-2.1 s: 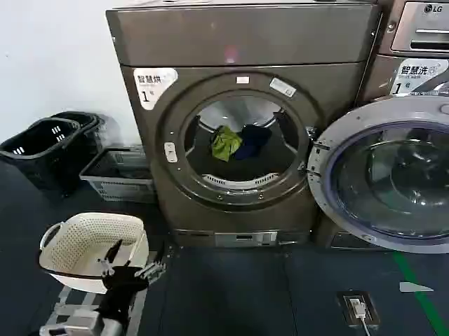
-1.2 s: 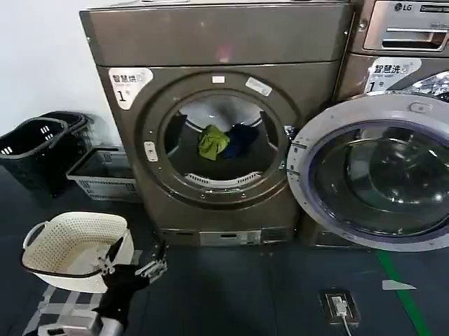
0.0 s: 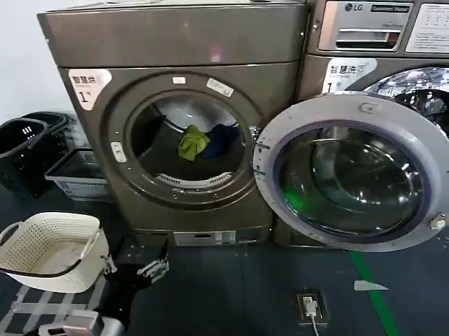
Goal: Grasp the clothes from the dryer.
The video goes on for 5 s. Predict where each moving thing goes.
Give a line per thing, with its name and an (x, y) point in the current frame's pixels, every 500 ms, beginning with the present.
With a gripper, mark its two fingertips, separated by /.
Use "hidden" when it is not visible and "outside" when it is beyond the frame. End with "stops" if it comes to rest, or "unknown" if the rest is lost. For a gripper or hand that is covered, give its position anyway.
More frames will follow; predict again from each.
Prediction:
green cloth: (193, 143) (188, 144) (189, 149) (188, 154) (187, 159) (187, 164) (185, 170) (181, 178) (178, 187) (173, 197) hidden
black robot gripper: (125, 234)/(167, 238) (127, 232)/(168, 236) (129, 228)/(171, 232) stops

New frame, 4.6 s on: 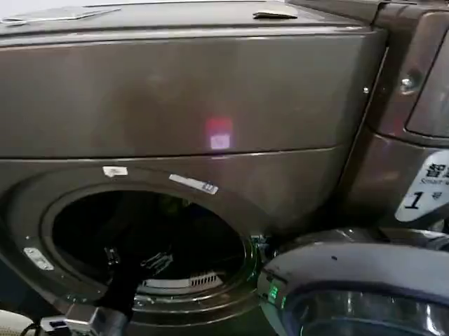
black robot gripper: (130, 226)/(172, 230) (132, 225)/(171, 229) (134, 224)/(171, 228) (141, 215)/(174, 218) (149, 201)/(177, 204) (154, 196)/(178, 198) (154, 194)/(175, 196) (152, 196)/(172, 198) (150, 199)/(168, 201) (148, 201)/(165, 203) (150, 201)/(163, 203)

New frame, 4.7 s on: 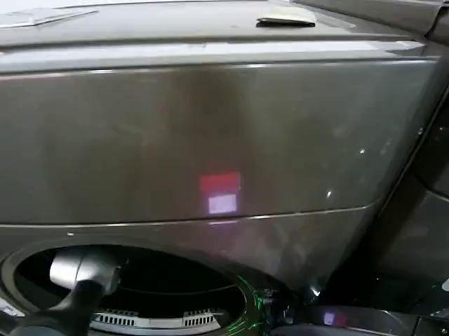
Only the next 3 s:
black robot gripper: (148, 202)/(165, 204) (151, 201)/(162, 202) (154, 200)/(160, 201) (157, 197)/(160, 198) (163, 195)/(166, 195) (171, 196)/(174, 197) (177, 198)/(180, 199)

